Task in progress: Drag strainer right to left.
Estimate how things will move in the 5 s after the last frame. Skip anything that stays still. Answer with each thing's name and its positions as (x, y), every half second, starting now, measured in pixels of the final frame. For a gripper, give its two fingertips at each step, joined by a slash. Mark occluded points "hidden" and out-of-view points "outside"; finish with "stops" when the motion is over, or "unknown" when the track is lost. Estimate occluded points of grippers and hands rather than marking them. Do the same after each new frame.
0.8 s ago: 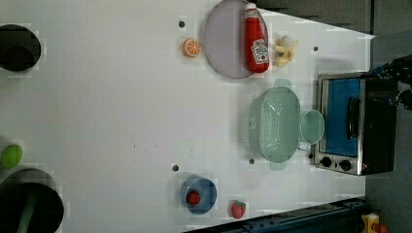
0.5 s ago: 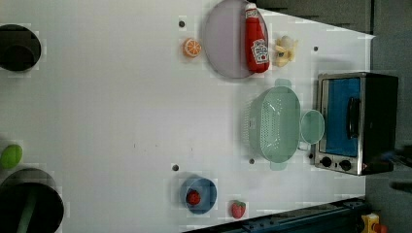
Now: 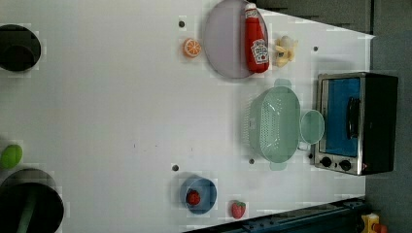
green plastic strainer: (272, 125) (272, 125) (272, 125) (272, 125) (269, 129) (259, 129) (247, 126) (232, 125) (216, 125) (200, 125) (181, 130)
black robot gripper: outside outside (277, 118)/(289, 143) (266, 109)/(269, 135) (257, 113)/(259, 140) (246, 114)/(249, 142) (233, 111)/(236, 141) (216, 110)/(221, 142) (197, 111)/(202, 144) (180, 110)/(184, 143) (162, 112)/(165, 145)

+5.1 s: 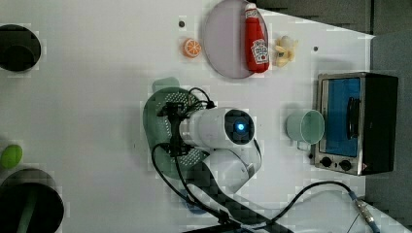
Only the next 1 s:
green plastic strainer: (176, 132) (167, 128) (165, 128)
black robot gripper: (158, 114)/(160, 146) (143, 112)/(147, 145) (139, 111)/(144, 145)

